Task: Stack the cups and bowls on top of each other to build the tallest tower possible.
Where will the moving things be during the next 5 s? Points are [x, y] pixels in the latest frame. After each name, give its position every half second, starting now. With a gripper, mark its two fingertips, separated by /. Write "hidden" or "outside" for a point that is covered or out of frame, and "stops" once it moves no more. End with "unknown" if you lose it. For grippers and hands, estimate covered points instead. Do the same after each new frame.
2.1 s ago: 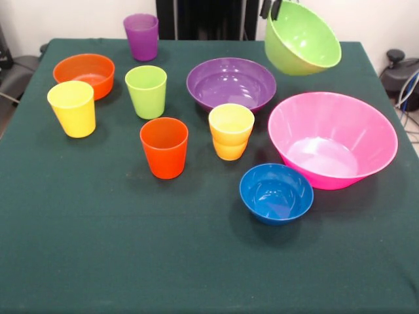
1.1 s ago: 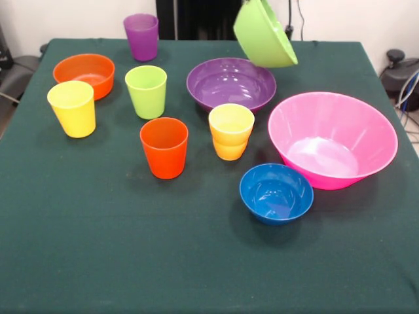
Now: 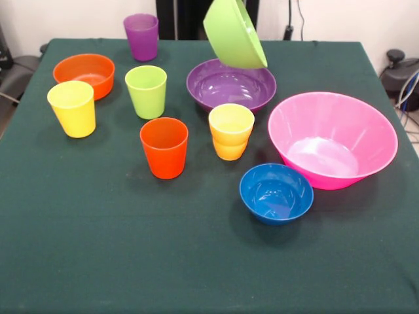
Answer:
green bowl: [234, 31] [230, 33] [221, 30] [217, 33] [221, 37] [222, 39] [218, 40] [220, 44] [235, 49] [235, 53] [233, 55]
gripper: outside outside outside outside outside outside outside outside [236, 5]/[236, 5] [233, 11]/[233, 11] [233, 13]/[233, 13]

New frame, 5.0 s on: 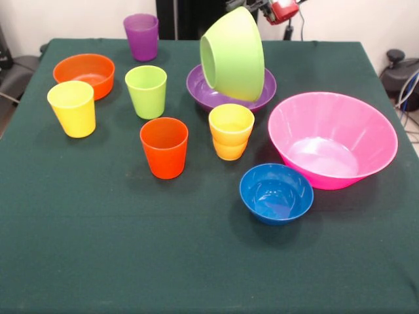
green bowl: [233, 55] [231, 56] [222, 54] [211, 51] [206, 50] [197, 44] [199, 48] [206, 54] [209, 61] [208, 66] [208, 65]
gripper: [233, 14]/[233, 14] [230, 15]/[230, 15] [221, 11]/[221, 11] [214, 9]/[214, 9] [209, 7]/[209, 7] [201, 1]/[201, 1] [202, 8]/[202, 8] [210, 16]/[210, 16] [209, 23]/[209, 23] stops

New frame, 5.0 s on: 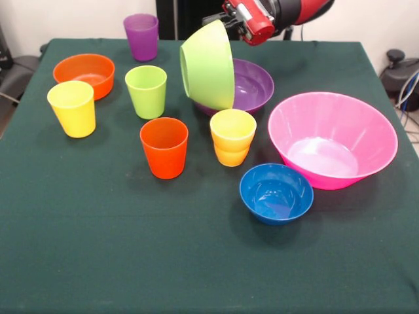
green bowl: [208, 65] [215, 62] [217, 60] [218, 61] [219, 66] [223, 75] [230, 78] stops
gripper: [208, 27]/[208, 27] [217, 22]/[217, 22] [220, 22]/[220, 22] [220, 23]/[220, 23] [219, 23]/[219, 23] [225, 32]/[213, 15] [225, 31]/[213, 15] [226, 45]/[212, 30] [232, 74]/[214, 62] [221, 72]/[204, 60] [210, 76]/[193, 64]

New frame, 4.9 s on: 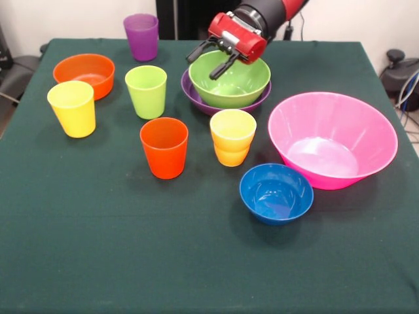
gripper: [210, 74]/[193, 62] [212, 85]/[194, 75] [219, 89]/[201, 79] [221, 90]/[202, 81] [212, 89]/[193, 79] [210, 84]/[192, 75] [221, 84]/[203, 76] [227, 85]/[209, 78] [229, 82]/[211, 75] [230, 79]/[211, 72] [223, 76]/[204, 70]

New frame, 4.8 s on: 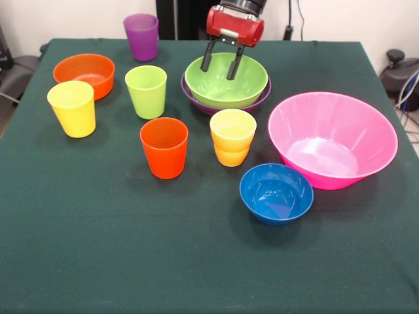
gripper: [227, 77]/[208, 71] [218, 75]/[199, 68] [214, 69]/[195, 62] [215, 67]/[197, 60] [220, 69]/[201, 64] [219, 70]/[200, 65] [220, 69]/[201, 64] [221, 67]/[201, 62] [215, 66]/[196, 61] [205, 63]/[186, 57] [196, 60]/[187, 57]

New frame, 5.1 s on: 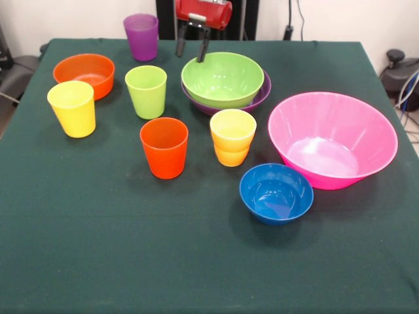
gripper: [196, 60]/[186, 57] [193, 59]/[193, 59] [197, 60]/[188, 57] [201, 60]/[182, 55] [201, 62]/[182, 57] [201, 68]/[183, 63] [191, 66]/[191, 66] [192, 66]/[191, 66] [193, 65]/[193, 65] [197, 62]/[197, 62] [197, 63]/[197, 63]

